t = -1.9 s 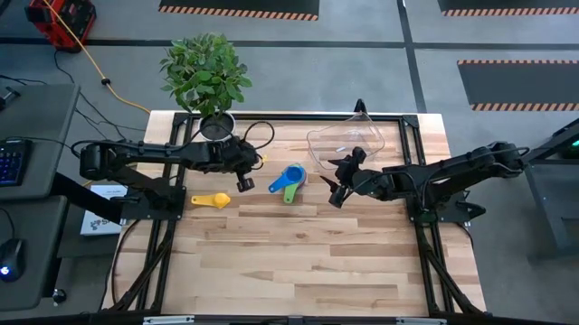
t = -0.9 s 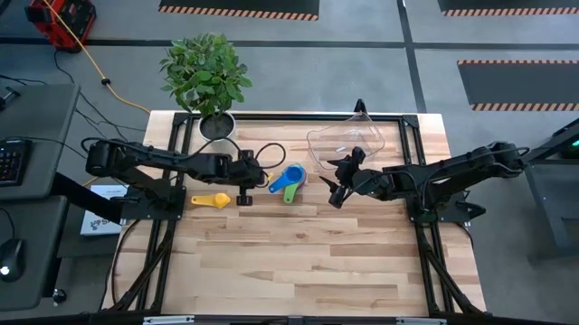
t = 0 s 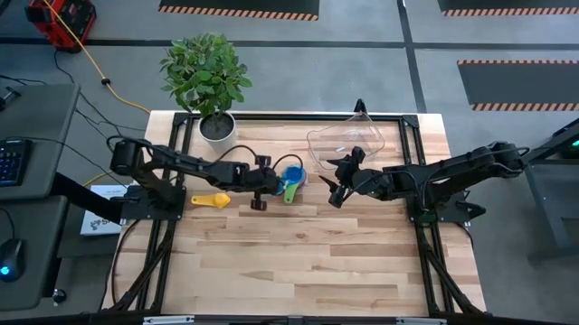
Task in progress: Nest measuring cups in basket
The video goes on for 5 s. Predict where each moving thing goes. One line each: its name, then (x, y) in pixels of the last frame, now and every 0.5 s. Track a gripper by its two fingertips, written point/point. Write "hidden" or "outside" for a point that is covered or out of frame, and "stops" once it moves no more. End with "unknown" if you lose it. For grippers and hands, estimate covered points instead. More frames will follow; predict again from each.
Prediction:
robot's left gripper: (274, 182)/(274, 182) (281, 195)/(281, 195) (275, 186)/(275, 186) (267, 189)/(267, 189) stops

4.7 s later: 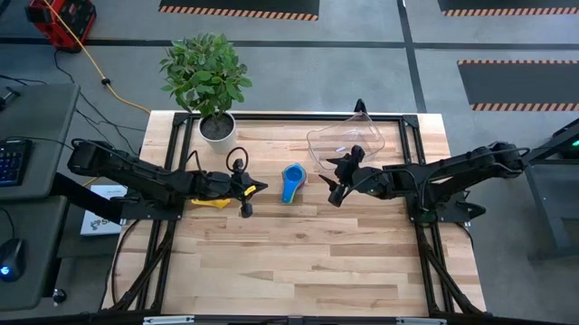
yellow measuring cup: (213, 200) (213, 200) (213, 200) (213, 200) (213, 200) (222, 206) (231, 212) (239, 218) (239, 218) (244, 218) (249, 218)
robot's left gripper: (267, 186)/(267, 186) (267, 186)/(267, 186) (253, 175)/(255, 182) (222, 176)/(227, 184) (205, 190)/(211, 196) (199, 194)/(205, 201) (200, 203)/(206, 210) (227, 208)/(231, 216) (221, 204)/(225, 212) (218, 216)/(223, 222) (226, 217)/(230, 223)

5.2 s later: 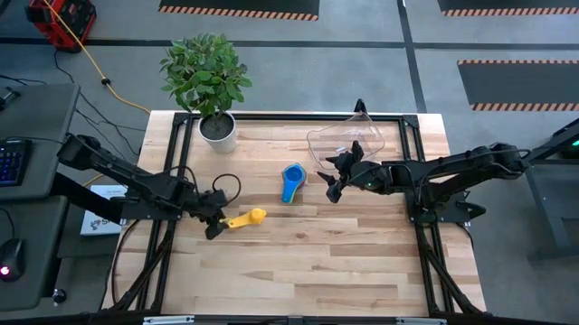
yellow measuring cup: (249, 218) (249, 218) (249, 218) (249, 218) (249, 218) (249, 217) (253, 212) (259, 193) (269, 185) (280, 189) (287, 185)
robot's left gripper: (226, 220)/(228, 227) (233, 220)/(232, 230) (235, 222)/(231, 231) (234, 237)/(228, 246) (231, 223)/(226, 230) (236, 218)/(231, 225) (233, 219)/(233, 219) (248, 215)/(248, 215) (258, 198)/(258, 198) (272, 211)/(272, 211) (279, 206)/(279, 206)
robot's right gripper: (318, 172)/(326, 160) (318, 172)/(326, 160) (318, 175)/(325, 162) (318, 175)/(325, 162) (317, 175)/(324, 162) (317, 175)/(324, 162) (317, 175)/(324, 162) (309, 183)/(314, 170) (296, 181)/(301, 168) (316, 170)/(323, 158) (335, 152)/(347, 145)

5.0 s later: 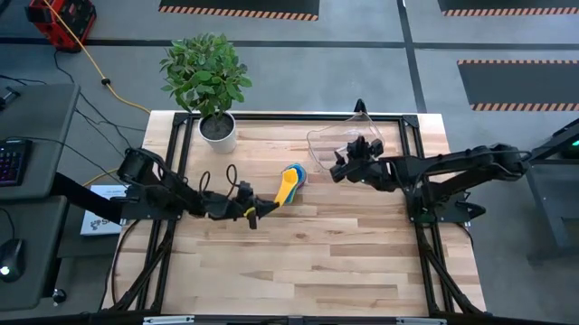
robot's left gripper: (279, 206)/(279, 206) (279, 207)/(279, 207) (279, 209)/(279, 209) (280, 206)/(280, 206) (277, 204)/(277, 204) (280, 207)/(280, 207) (282, 199)/(282, 199) (283, 200)/(283, 200) (283, 194)/(284, 195) (278, 199)/(281, 202) (271, 198)/(273, 201)
robot's right gripper: (335, 152)/(347, 145) (340, 148)/(353, 142) (340, 150)/(353, 144) (338, 152)/(351, 145) (338, 153)/(350, 146) (330, 155)/(341, 147) (324, 157)/(335, 148) stops

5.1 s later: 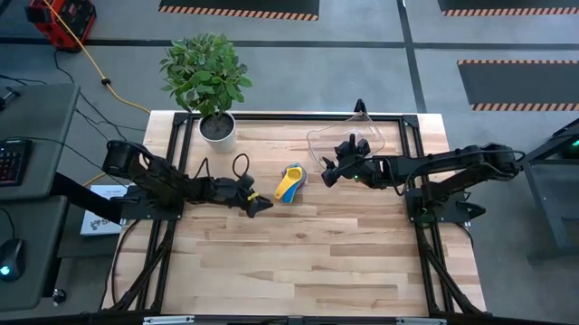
robot's left gripper: (270, 202)/(273, 205) (266, 188)/(267, 189) (278, 193)/(278, 193) (277, 194)/(277, 194) (264, 179)/(264, 179) (266, 181)/(266, 181) stops
robot's right gripper: (323, 158)/(334, 149) (323, 158)/(334, 149) (323, 158)/(334, 149) (321, 158)/(332, 149) (309, 192)/(316, 183) (313, 207)/(322, 198) (305, 207)/(319, 196) (315, 226)/(328, 213) (294, 225)/(305, 214) (294, 215)/(306, 205) (296, 204)/(308, 199)

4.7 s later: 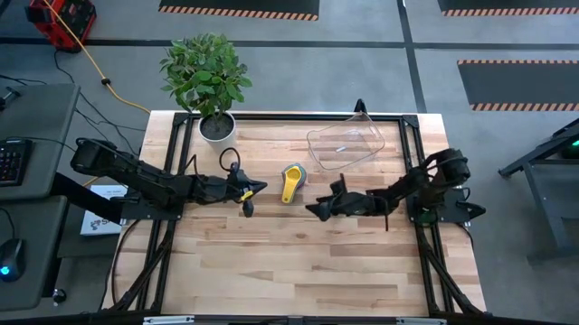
yellow measuring cup: (291, 182) (291, 182) (291, 182) (291, 180) (292, 179) (292, 178) (289, 176) (286, 175) (306, 160) (332, 142) (350, 119)
blue measuring cup: (291, 181) (291, 181) (291, 181) (292, 179) (292, 178) (292, 177) (290, 176) (288, 174) (308, 159) (335, 141) (352, 119)
green measuring cup: (292, 182) (292, 182) (292, 182) (293, 180) (293, 178) (293, 177) (291, 176) (290, 174) (310, 159) (337, 140) (354, 118)
purple measuring cup: (294, 181) (294, 181) (294, 181) (294, 178) (294, 176) (294, 175) (294, 174) (294, 173) (314, 157) (341, 138) (358, 117)
robot's left gripper: (267, 185)/(267, 185) (267, 185)/(267, 185) (267, 185)/(267, 185) (267, 185)/(267, 185) (267, 185)/(267, 185) (267, 185)/(267, 185) (267, 185)/(267, 185) (267, 185)/(267, 185) (263, 181)/(263, 181) (261, 185)/(261, 185) (269, 128)/(269, 128)
robot's right gripper: (305, 207)/(315, 201) (290, 198)/(302, 194) (290, 194)/(302, 194) (281, 190)/(293, 189) (281, 188)/(294, 188) (282, 185)/(293, 185) (286, 184)/(292, 184) (286, 186)/(287, 186) (285, 178)/(287, 177) (321, 158)/(323, 157) (344, 131)/(345, 131)

